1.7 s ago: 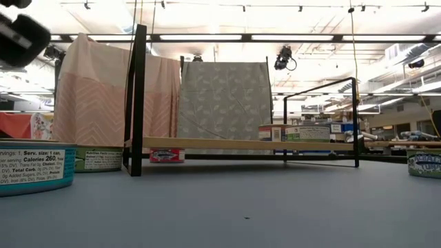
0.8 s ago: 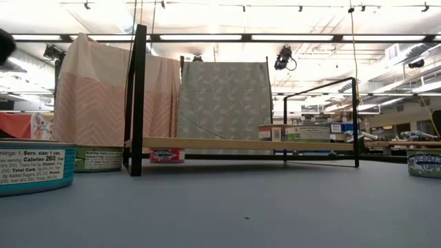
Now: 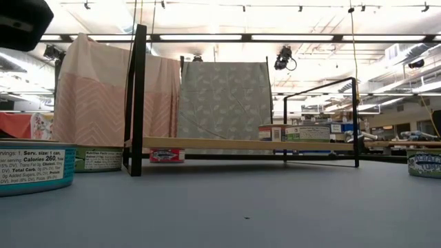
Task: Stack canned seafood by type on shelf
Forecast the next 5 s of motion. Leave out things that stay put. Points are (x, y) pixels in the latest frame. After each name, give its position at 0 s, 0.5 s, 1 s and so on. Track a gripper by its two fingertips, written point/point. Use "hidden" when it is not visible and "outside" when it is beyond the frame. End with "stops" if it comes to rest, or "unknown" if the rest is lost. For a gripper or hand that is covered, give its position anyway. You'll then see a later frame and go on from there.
teal tuna can: (8, 169) (6, 169) (5, 169) (2, 157) (0, 129) hidden hidden hidden hidden hidden hidden

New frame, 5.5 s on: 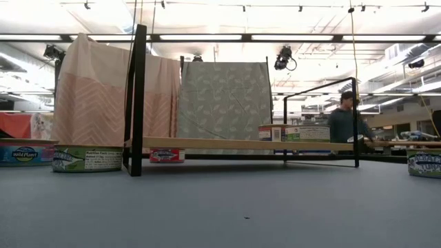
teal tuna can: hidden hidden hidden hidden hidden hidden hidden hidden (0, 171) (20, 169) (45, 168)
robot's left gripper: outside outside outside outside outside outside outside outside outside outside (35, 82)/(35, 82)

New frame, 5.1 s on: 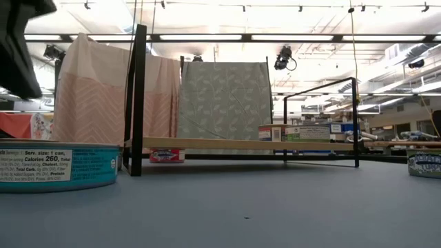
teal tuna can: (50, 167) (50, 167) (50, 167) (50, 167) (50, 167) (37, 155) (21, 139) (7, 130) (3, 130) (10, 131) (17, 131)
robot's left gripper: (36, 97)/(36, 97) (45, 101)/(45, 101) outside outside outside (7, 102)/(7, 102) (8, 143)/(8, 143) outside (1, 153)/outside (50, 55)/(32, 44) (39, 63)/outside

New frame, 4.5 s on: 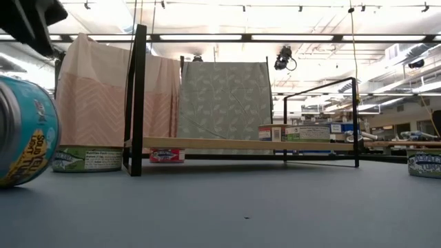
teal tuna can: (10, 131) (17, 131) (17, 131) (18, 131) (19, 130) (43, 74) (95, 10) (152, 28) (208, 45) (250, 67) (270, 88)
robot's left gripper: (50, 55)/(32, 44) (39, 63)/outside (14, 105)/outside (30, 133)/outside (12, 127)/outside (47, 83)/(3, 67) outside outside (225, 13)/(225, 14) (254, 74)/(252, 82) (269, 74)/(270, 83)

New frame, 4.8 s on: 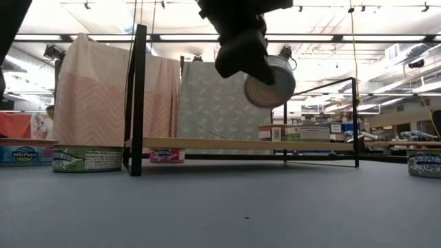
teal tuna can: (269, 82) (270, 98) (271, 114) (270, 118) (271, 118) (272, 120) (268, 129) stops
robot's left gripper: (270, 73)/(271, 81) (268, 86)/(269, 95) (271, 104)/(273, 113) (270, 107)/(274, 116) (271, 109)/(275, 117) (270, 109)/(276, 121) (262, 117)/(268, 129) (269, 4)/(269, 9) outside outside outside

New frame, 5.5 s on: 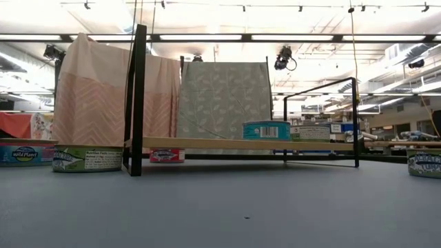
robot's left gripper: outside outside outside (34, 1)/outside (60, 23)/(39, 9) (14, 43)/outside (37, 78)/(14, 70) (42, 98)/(31, 97) (46, 4)/(45, 3) (41, 21)/(40, 21) (39, 20)/(38, 20)
robot's right gripper: outside outside outside outside outside outside outside outside outside outside (408, 58)/(408, 58)

